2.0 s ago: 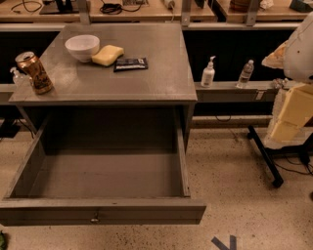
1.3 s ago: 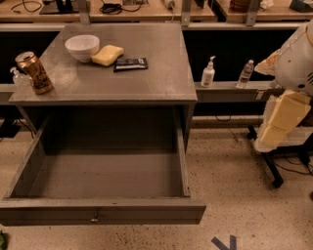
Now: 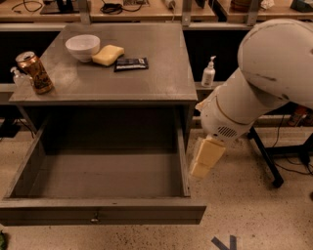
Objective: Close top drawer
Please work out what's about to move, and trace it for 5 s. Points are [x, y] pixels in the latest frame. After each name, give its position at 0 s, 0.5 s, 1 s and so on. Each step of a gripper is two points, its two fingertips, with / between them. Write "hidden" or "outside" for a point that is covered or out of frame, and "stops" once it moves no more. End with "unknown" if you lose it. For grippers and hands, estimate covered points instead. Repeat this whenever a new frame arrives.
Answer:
grey top drawer: [106, 165] [106, 165] [106, 165] [106, 165] [106, 165] [106, 165] [106, 164] [106, 157] [107, 151] [107, 146] [108, 143]
robot gripper with yellow fingers: [196, 107]/[195, 177] [172, 136]/[172, 201] [166, 144]/[165, 208] [163, 148]/[163, 212] [154, 167]/[154, 228] [147, 168]/[147, 223] [146, 163]/[145, 215] [149, 152]/[148, 200] [151, 145]/[150, 191] [152, 138]/[151, 183] [153, 134]/[151, 177]

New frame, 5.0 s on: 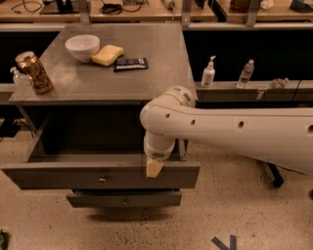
robot gripper with yellow fingers: [153, 134]/[151, 177] [154, 130]/[152, 172] [155, 126]/[154, 168] [162, 116]/[161, 169] [157, 131]/[155, 174] [145, 157]/[143, 181] [133, 183]/[132, 187] [131, 187]/[129, 191] [129, 192]/[127, 195] [130, 188]/[129, 192] [136, 177]/[134, 180]

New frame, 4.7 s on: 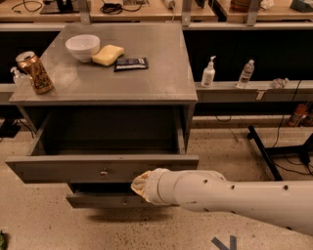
grey top drawer: [108, 139] [108, 137] [109, 135] [109, 133] [110, 131] [111, 129] [111, 127] [112, 124] [112, 122] stops
robot gripper with yellow fingers: [133, 183]/[132, 187] [137, 173]/[136, 177] [139, 168]/[137, 171] [140, 164]/[138, 167] [140, 161]/[139, 164] [138, 157]/[137, 160] [138, 155]/[137, 158] [136, 153]/[135, 155] [134, 149]/[133, 152] [128, 152]/[127, 154] [125, 159]/[123, 162]

